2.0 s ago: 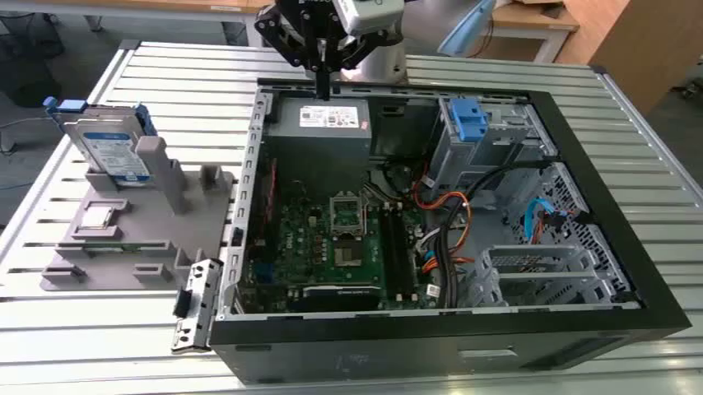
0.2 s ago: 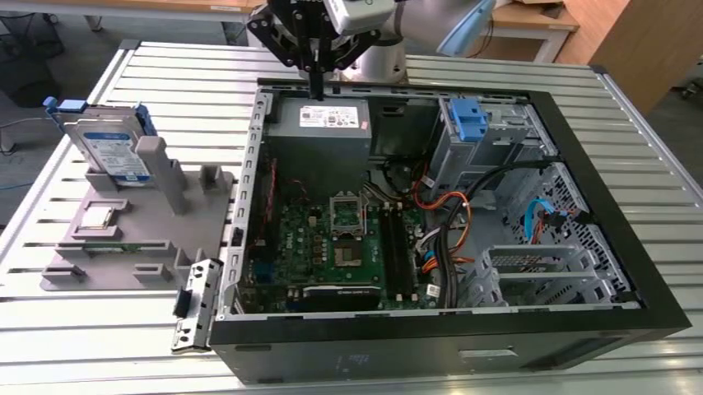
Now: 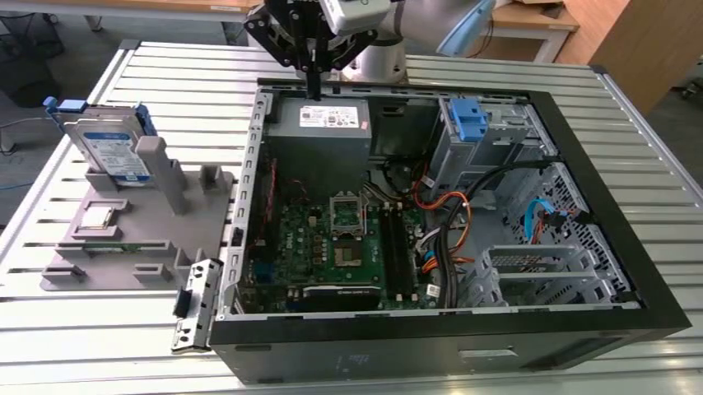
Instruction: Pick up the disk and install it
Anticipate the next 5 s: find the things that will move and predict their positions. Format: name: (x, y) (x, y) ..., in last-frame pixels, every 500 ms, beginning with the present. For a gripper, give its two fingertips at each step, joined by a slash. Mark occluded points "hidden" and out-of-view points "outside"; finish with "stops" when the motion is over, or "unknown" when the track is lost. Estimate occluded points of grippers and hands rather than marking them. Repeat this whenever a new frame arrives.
gripper: (311, 99)/(317, 99) (304, 99)/(311, 99) (301, 99)/(307, 99) (296, 99)/(303, 99) (289, 99)/(295, 99) (282, 99)/(288, 99) (274, 99)/(281, 99) (267, 99)/(273, 99) (260, 99)/(267, 99) stops

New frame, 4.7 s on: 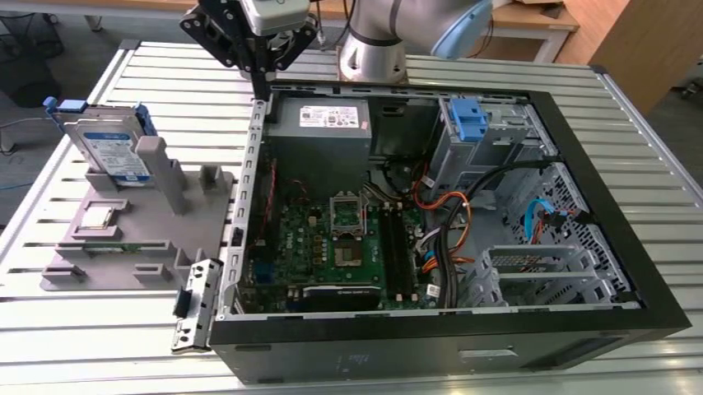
gripper: (259, 99)/(266, 99) (257, 99)/(264, 99) (255, 99)/(262, 99) (248, 99)/(254, 99) (239, 100)/(246, 100) (229, 101)/(236, 101) (223, 103)/(230, 103) (218, 104)/(224, 104) (214, 104)/(220, 104) (210, 104)/(217, 104) (208, 104)/(214, 104)

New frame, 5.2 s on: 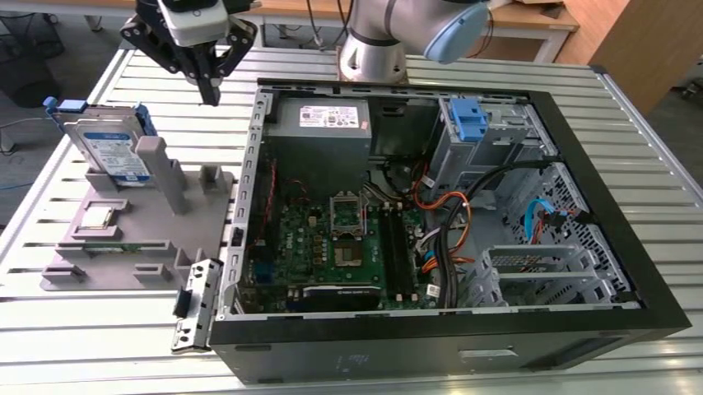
gripper: (208, 104)/(214, 104) (207, 104)/(213, 104) (206, 104)/(212, 104) (204, 104)/(211, 104) (199, 104)/(205, 104) (195, 105)/(201, 105) (193, 106)/(200, 106) (190, 106)/(197, 106) (187, 106)/(193, 106) (184, 106)/(190, 106) (180, 105)/(186, 105)

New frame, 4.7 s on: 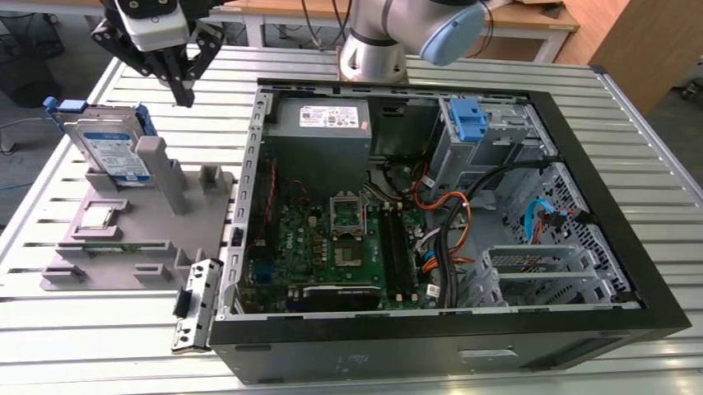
gripper: (182, 105)/(189, 105) (178, 105)/(185, 105) (175, 104)/(181, 104) (172, 103)/(179, 103) (170, 102)/(176, 102) (167, 102)/(174, 102) stops

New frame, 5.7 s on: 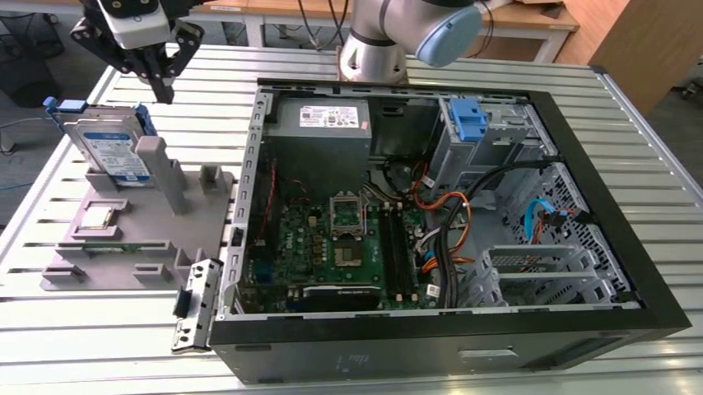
gripper: (161, 102)/(168, 102) (160, 102)/(167, 102) (154, 102)/(161, 102) (142, 102)/(149, 102) (130, 103)/(136, 103) (118, 103)/(124, 103) (112, 104)/(118, 104) (106, 104)/(112, 104) (101, 104)/(107, 104) stops

